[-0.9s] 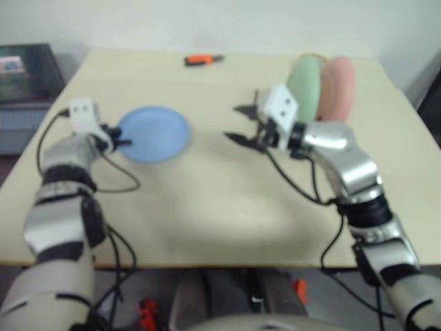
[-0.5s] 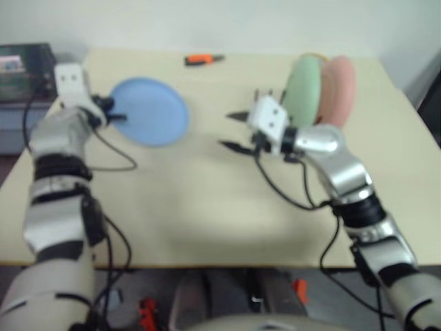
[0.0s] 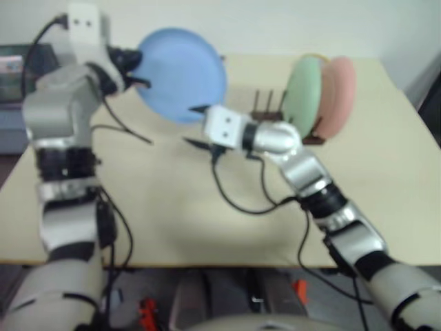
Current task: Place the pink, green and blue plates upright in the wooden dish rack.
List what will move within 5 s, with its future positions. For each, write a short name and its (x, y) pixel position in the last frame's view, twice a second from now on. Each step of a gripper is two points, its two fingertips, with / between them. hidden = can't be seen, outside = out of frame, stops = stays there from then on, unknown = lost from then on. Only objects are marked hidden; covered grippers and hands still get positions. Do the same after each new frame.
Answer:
blue plate: (179, 75) (187, 83) (189, 85) (201, 84) (207, 64) (227, 58) (246, 52) (259, 53) (266, 59) (267, 65) (266, 65)
left gripper: (150, 85)/(148, 84) (156, 90)/(154, 89) (158, 89)/(156, 88) (161, 65)/(143, 59) (155, 23)/(127, 7) (167, 69)/(144, 51) (179, 115)/(161, 95) (186, 133)/(170, 114) (189, 135)/(172, 115) (191, 137)/(174, 117) (191, 139)/(175, 120)
right gripper: (188, 109)/(183, 139) (194, 112)/(190, 140) (192, 130)/(192, 133) (195, 123)/(196, 126) (198, 103)/(198, 106) (220, 78)/(221, 81) (242, 52)/(244, 56) (256, 45)/(258, 48) (262, 50)/(264, 54) (263, 55)/(265, 58) (266, 52)/(267, 55)

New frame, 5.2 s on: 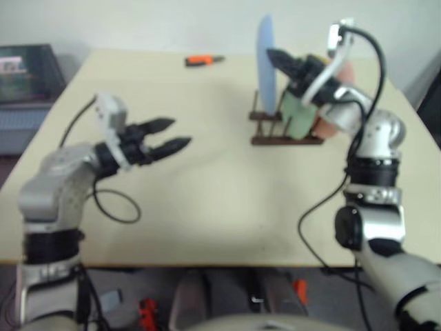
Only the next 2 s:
blue plate: (266, 65) (267, 75) (268, 82) (270, 99) (270, 99)
right gripper: (267, 50)/(268, 53) (269, 57)/(270, 60) (269, 58)/(273, 64) (264, 53)/(278, 70) (270, 51)/(285, 68)

